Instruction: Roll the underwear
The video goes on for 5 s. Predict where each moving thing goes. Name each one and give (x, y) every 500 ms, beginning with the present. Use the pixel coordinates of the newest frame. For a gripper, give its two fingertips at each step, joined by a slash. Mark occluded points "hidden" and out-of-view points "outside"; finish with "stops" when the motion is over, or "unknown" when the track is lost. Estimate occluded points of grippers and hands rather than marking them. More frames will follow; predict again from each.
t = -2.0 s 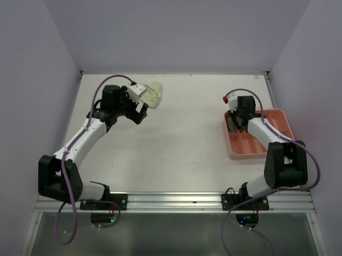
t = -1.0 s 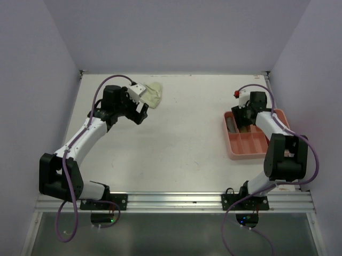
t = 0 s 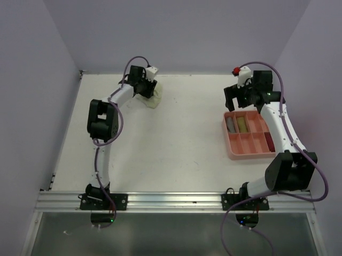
pale yellow-green underwear: (151, 94) (149, 123) (146, 145) (146, 147) (146, 148) (145, 143) (150, 140) (151, 142) (145, 148) (147, 144) (145, 147)
robot's left gripper: (146, 91)/(153, 94) (147, 123)/(147, 124) (140, 118)/(144, 124) (132, 130)/(137, 134) (133, 138)/(135, 139) (133, 131)/(133, 131) (144, 118)/(144, 118) (145, 121)/(145, 121) (142, 130)/(142, 130) (142, 129)/(142, 129) (132, 124)/(132, 124)
robot's right gripper: (226, 105)/(243, 98) (210, 109)/(225, 101) (182, 128)/(189, 121) (153, 138)/(158, 131) (148, 135)/(149, 134) (154, 126)/(154, 126) (174, 111)/(181, 101) (176, 119)/(182, 108) (159, 136)/(158, 121) (150, 142)/(148, 137) (149, 140)/(149, 140)

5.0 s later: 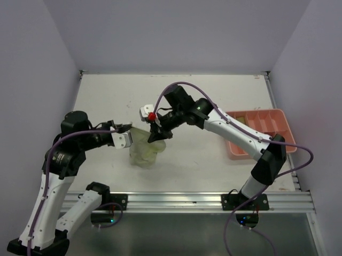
pale yellow-green underwear: (145, 147) (164, 140) (164, 140) (164, 140) (164, 139) (164, 138) stops
robot's left gripper: (132, 125)/(132, 125) (150, 109)/(153, 115) (140, 114)/(142, 117) (138, 143)/(139, 145) (131, 142)/(134, 145) (131, 132)/(134, 136) (134, 134)/(138, 137) (135, 136)/(135, 136) stops
robot's right gripper: (149, 141)/(149, 140) (176, 129)/(178, 123) (187, 127)/(189, 125) (185, 151)/(187, 149) (188, 147)/(191, 145) (190, 143)/(193, 140) (194, 148)/(197, 146) (197, 147)/(197, 147) (189, 147)/(195, 144) (187, 149)/(190, 147) (191, 146)/(191, 146)

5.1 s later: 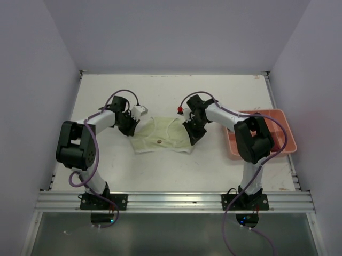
pale yellow-green underwear: (162, 136) (165, 137) (164, 141) (164, 141) (165, 141) (163, 141) (162, 139) (162, 140) stops
robot's left gripper: (133, 135)/(133, 135) (134, 135)/(135, 137) (132, 131)/(134, 135) (139, 155)/(139, 157) (145, 165)/(145, 169) (161, 136)/(161, 143) (150, 130)/(152, 134) (147, 134)/(148, 137) (146, 131)/(147, 137) (150, 161)/(150, 168) (142, 139)/(144, 144)
robot's right gripper: (192, 144)/(192, 144) (194, 148)/(194, 148) (187, 137)/(192, 134) (170, 132)/(173, 131) (157, 126)/(160, 124) (169, 120)/(174, 116) (179, 134)/(183, 131) (176, 126)/(180, 123) (183, 125)/(187, 116) (195, 160)/(193, 152) (183, 166)/(179, 159)

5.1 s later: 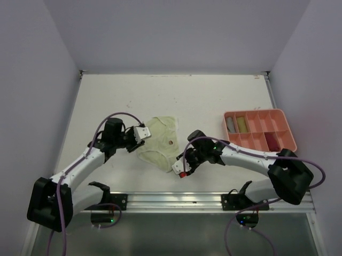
pale yellow-green underwear: (162, 143) (162, 143) (162, 143) (161, 147) (160, 152) (161, 153) (161, 153) (164, 150) (167, 147) (169, 145) (169, 143)
robot's left gripper: (142, 139)/(144, 144) (152, 155)/(153, 162) (149, 153)/(150, 159) (138, 140)/(141, 148) (136, 139)/(139, 146) (139, 137)/(141, 144) (144, 139)/(146, 145) (145, 140)/(146, 147) (148, 138)/(149, 145) stops
robot's right gripper: (183, 167)/(179, 160) (179, 169)/(175, 163) (176, 168)/(174, 166) (172, 166)/(172, 166) (170, 157)/(170, 157) (173, 151)/(173, 151) (173, 151)/(173, 151) (175, 149)/(175, 149) (176, 137)/(176, 137) (181, 133)/(181, 133) (182, 131)/(182, 131)

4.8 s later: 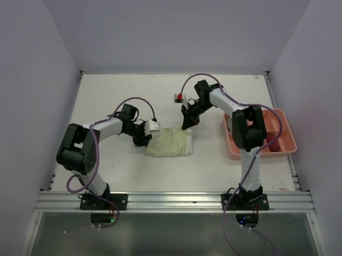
robot's left gripper: (148, 138)/(149, 145) (143, 135)/(145, 143) (141, 128)/(144, 135) (149, 137)/(152, 143) (151, 141)/(151, 141) (145, 140)/(145, 140) (141, 136)/(144, 140) (138, 111)/(143, 117) (151, 140)/(153, 142) (154, 138)/(156, 138) (156, 129)/(158, 128)
robot's right gripper: (182, 129)/(182, 129) (181, 130)/(181, 130) (179, 132)/(179, 131) (176, 133)/(177, 130) (176, 136)/(178, 134) (176, 137)/(179, 135) (178, 138)/(179, 137) (178, 140)/(183, 139) (177, 128)/(180, 127) (169, 154)/(171, 153) (169, 157)/(172, 157)

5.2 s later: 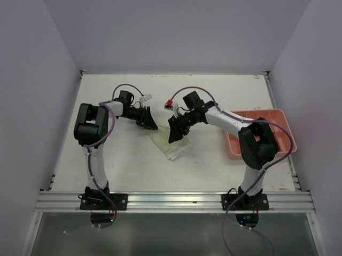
robot's right gripper: (169, 142)/(172, 139) (175, 159)/(174, 153) (169, 165)/(169, 158) (163, 161)/(163, 153) (165, 159)/(164, 152) (169, 162)/(168, 155) (168, 160)/(167, 155) (167, 157)/(167, 157) (168, 158)/(168, 158) (167, 160)/(166, 155) (166, 160)/(165, 155)

